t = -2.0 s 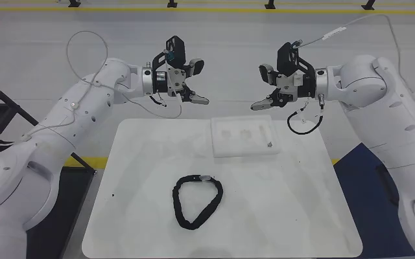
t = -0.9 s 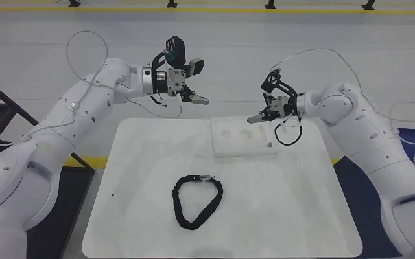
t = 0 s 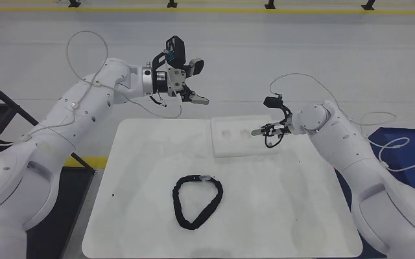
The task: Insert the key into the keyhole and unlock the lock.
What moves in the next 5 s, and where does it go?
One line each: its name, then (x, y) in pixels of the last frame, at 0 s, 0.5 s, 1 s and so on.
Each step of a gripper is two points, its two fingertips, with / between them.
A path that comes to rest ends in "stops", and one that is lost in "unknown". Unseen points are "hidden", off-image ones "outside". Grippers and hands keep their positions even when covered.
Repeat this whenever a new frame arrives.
small silver key: (270, 145) (270, 145) (270, 145) hidden hidden hidden hidden hidden hidden (259, 133) (257, 129)
robot's right gripper: (251, 133)/(275, 132) (248, 134)/(273, 137) (248, 134)/(273, 137) (250, 143)/(277, 144) (258, 145)/(275, 145) (263, 144)/(273, 144) (264, 146)/(270, 146) (268, 146)/(268, 146) (268, 139)/(269, 140) (259, 133)/(259, 133) (258, 129)/(258, 130)

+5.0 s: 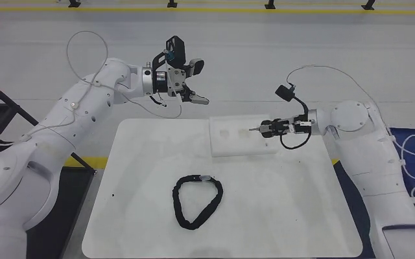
small silver key: (257, 129) (261, 123) (265, 117) stops
robot's left gripper: (202, 63)/(208, 103) (202, 63)/(208, 103) (202, 63)/(208, 103) (206, 78)/(212, 117) (205, 119)/(204, 155) (205, 137)/(201, 171) (205, 137)/(201, 171) (200, 147)/(198, 181) (201, 156)/(199, 190) (202, 160)/(199, 193) (204, 166)/(202, 190)
robot's right gripper: (258, 129)/(258, 130) (264, 120)/(264, 120) stops

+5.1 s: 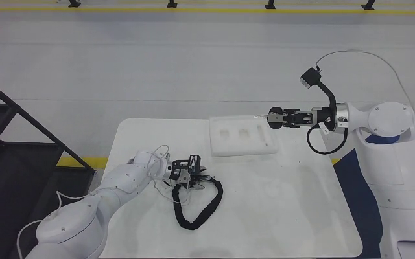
small silver key: (265, 117) (265, 117) (264, 117) (263, 133) (263, 153) (263, 153) (263, 154) (263, 155) (260, 155) stops
black chain lock: (197, 200) (198, 201) (203, 189) (215, 177) (230, 166) (234, 169) (236, 169) (239, 164) (241, 165) stops
robot's left gripper: (204, 168)/(203, 189) (207, 176)/(206, 177) (214, 163)/(213, 164) (223, 153)/(223, 154) (236, 149)/(236, 151) (240, 148)/(239, 150) (242, 149)/(242, 150) (245, 147)/(245, 149) (248, 149)/(248, 151) stops
robot's right gripper: (266, 118)/(266, 118) (266, 118)/(266, 118) (266, 118)/(266, 118) (265, 137)/(265, 137) (264, 153)/(265, 153) (264, 153)/(265, 153) (264, 154)/(265, 154) (264, 155)/(265, 155) (259, 155)/(260, 155) stops

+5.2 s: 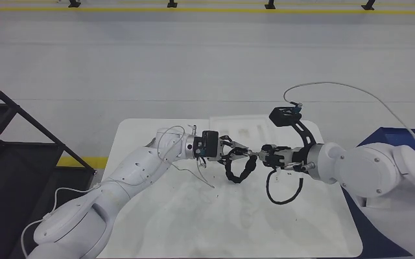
black chain lock: (241, 167) (241, 166) (240, 168) (237, 170) (230, 171) (228, 171) (228, 173) (228, 175) (230, 178) (232, 180) (233, 183)
robot's left gripper: (248, 150)/(248, 152) (250, 150)/(250, 152) (251, 151)/(251, 152) (248, 150)/(248, 152) (240, 152)/(240, 153) (240, 153)/(240, 154) (239, 156)/(239, 157) stops
robot's right gripper: (258, 154)/(259, 154) (258, 154)/(258, 153) (255, 154)/(255, 154) (243, 161)/(273, 146) (247, 182)/(274, 150) (248, 185)/(270, 149) (255, 180)/(263, 134) (251, 164)/(253, 151) (251, 157)/(253, 150) (250, 152)/(250, 151) (247, 155)/(249, 152)

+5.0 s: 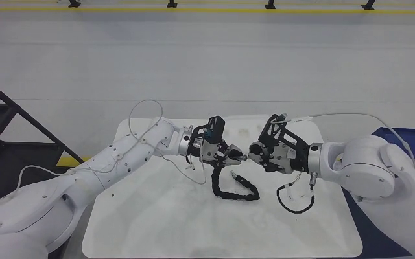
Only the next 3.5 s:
small silver key: (251, 157) (244, 160) (236, 164) (232, 170) (231, 177) (230, 183) stops
black chain lock: (233, 183) (228, 183) (223, 184) stops
robot's left gripper: (242, 158)/(242, 159) (232, 153)/(232, 154) (223, 162)/(223, 163) (218, 165)/(218, 179) (222, 133)/(223, 167) (209, 93)/(210, 131) (202, 70)/(208, 108) (202, 70)/(208, 108)
robot's right gripper: (248, 154)/(248, 153) (246, 172)/(264, 136) (246, 174)/(263, 138) (245, 175)/(260, 139) (246, 168)/(255, 131) (249, 139)/(255, 106) (253, 117)/(260, 84) (253, 117)/(260, 84)

